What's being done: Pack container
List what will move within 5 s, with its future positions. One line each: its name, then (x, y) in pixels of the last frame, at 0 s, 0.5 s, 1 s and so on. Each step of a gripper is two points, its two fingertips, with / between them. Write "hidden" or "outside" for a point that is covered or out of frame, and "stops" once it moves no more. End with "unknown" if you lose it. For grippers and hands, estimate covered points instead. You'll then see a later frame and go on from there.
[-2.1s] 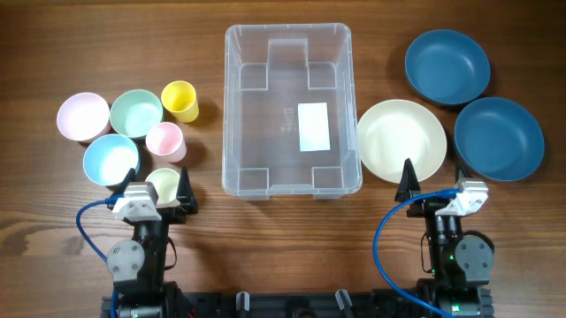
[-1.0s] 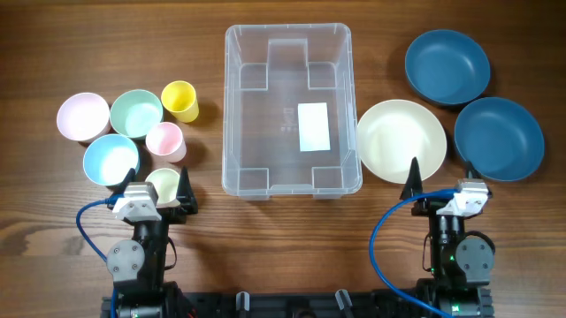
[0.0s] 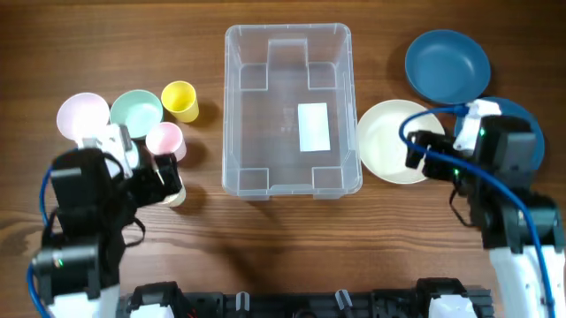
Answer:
cream plate: (402, 141) (402, 141) (402, 141) (398, 135) (408, 100) (358, 79) (281, 84) (282, 100) (283, 110) stops
dark blue plate: (499, 139) (499, 139) (499, 139) (499, 139) (499, 139) (499, 139) (499, 139) (499, 139) (498, 138) (488, 138) (466, 130)
robot's right gripper: (411, 136)/(459, 145) (420, 150)/(454, 179) (418, 151)/(443, 173) (429, 161)/(430, 162) (446, 145)/(446, 145) (361, 64)/(361, 64) (319, 74)/(331, 75) (410, 36)/(437, 49) (493, 149)/(510, 180) (481, 172)/(488, 187) (483, 181)/(483, 181)

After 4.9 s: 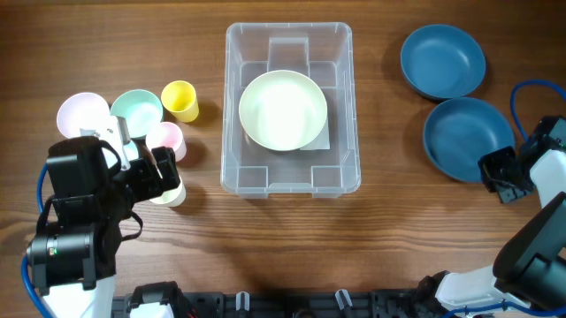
dark blue plate: (469, 140) (457, 93) (287, 72) (284, 111) stops
dark blue plate: (443, 62) (443, 62) (443, 62) (443, 62) (442, 61) (439, 60) (398, 70) (347, 85) (297, 99) (286, 104) (286, 107)
robot's right gripper: (484, 180)/(484, 180) (491, 123)/(491, 123) (337, 73)/(337, 73) (313, 86)/(342, 88) (485, 37)/(511, 59) (460, 89)/(465, 93) (465, 77)/(466, 77) (373, 50)/(373, 50) (331, 90)/(331, 90) (329, 113)/(330, 113) (289, 167)/(290, 167)

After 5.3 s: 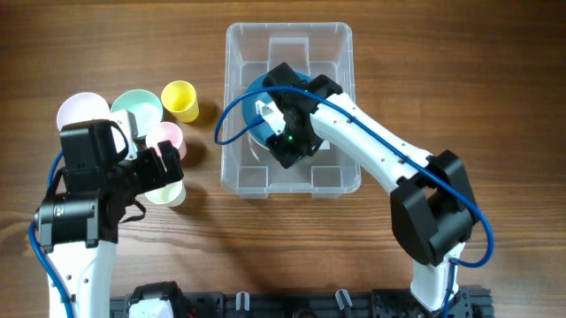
cream plate: (283, 110) (287, 100) (292, 87) stops
dark blue plate: (284, 111) (288, 98) (292, 85) stops
dark blue plate: (286, 109) (289, 97) (292, 84) stops
cream cup: (165, 187) (165, 187) (165, 187) (164, 187) (160, 191) (155, 197) (250, 140) hidden (325, 153) stops
robot's left gripper: (130, 166)/(176, 154) (130, 167)/(176, 154) (130, 167)/(176, 154) (145, 186)/(181, 169) (168, 194)/(180, 188) (180, 193)/(180, 193) (262, 128)/(263, 128) (325, 160)/(325, 160) (321, 155)/(340, 169) (180, 96)/(214, 99) (167, 141)/(196, 135)
robot's right gripper: (282, 161)/(282, 161) (296, 132)/(297, 131) (377, 50)/(414, 60) (419, 82)/(452, 101) (419, 82)/(452, 101) (419, 82)/(452, 100) (482, 89)/(510, 115) stops

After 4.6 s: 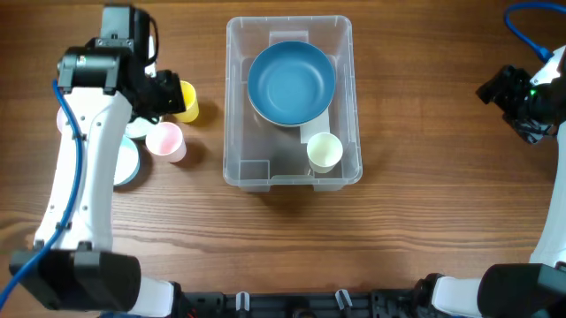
pink cup: (166, 141) (169, 149) (171, 153) hidden hidden (323, 137) stops
yellow cup: (180, 101) (180, 101) (180, 101) (180, 101) (180, 101) (180, 101) (180, 101) hidden hidden (327, 136) (327, 136)
robot's left gripper: (144, 108)/(178, 103) (176, 146)/(192, 143) (202, 119)/(203, 119) (335, 131)/(335, 131) (334, 152)/(338, 154) (223, 59)/(255, 63) (184, 96)/(209, 93) (193, 88)/(193, 88) (355, 133)/(355, 133) (332, 128)/(345, 138) (100, 69)/(134, 56)

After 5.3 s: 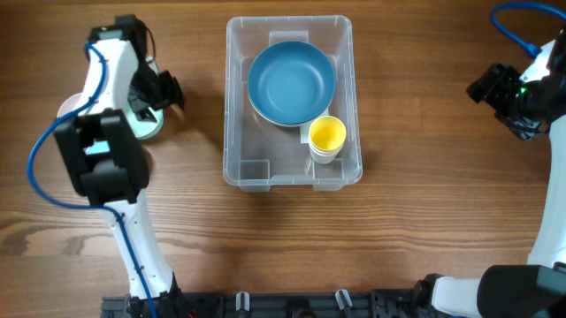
mint green bowl: (136, 114) (188, 116) (245, 114) (258, 142) (266, 150) stops
light blue bowl: (111, 160) (110, 161) (108, 163) (108, 163) (109, 165) (116, 176) (174, 117) (251, 141) (266, 150) stops
pale pink bowl: (84, 117) (84, 117) (84, 117) (84, 117) hidden (84, 117) (84, 117) (84, 117) (85, 117) (86, 118) (151, 123)
robot's left gripper: (156, 117)/(181, 105) (180, 113)/(180, 112) (273, 125)/(273, 125) (274, 144)/(293, 150) (99, 120)/(132, 104) (133, 174)/(152, 163) (174, 108)/(174, 108) (292, 150)/(293, 150) (190, 104)/(223, 100) (98, 127)/(122, 109) (120, 131)/(120, 131)

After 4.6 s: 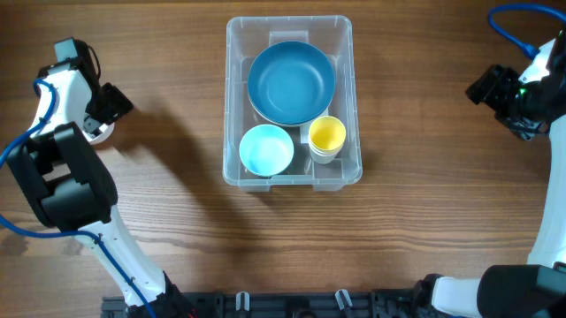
pale pink bowl: (88, 120) (167, 124) (246, 128) (265, 139) (268, 148) stops
robot's left gripper: (102, 129)/(125, 112) (133, 130)/(133, 130) (289, 125)/(290, 126) (250, 119)/(281, 124) (122, 72)/(170, 53) (113, 140)/(165, 121) (125, 199)/(173, 184) (126, 202)/(174, 188) (126, 202)/(174, 187) (126, 202)/(174, 187) (129, 217)/(173, 201)
robot's right gripper: (469, 91)/(500, 115) (469, 91)/(500, 115) (469, 92)/(499, 116) (467, 91)/(498, 115) (396, 42)/(444, 47) (417, 103)/(469, 111) (413, 154)/(458, 166) (410, 171)/(458, 172) (397, 163)/(445, 155) (393, 167)/(440, 159) (393, 167)/(440, 159)

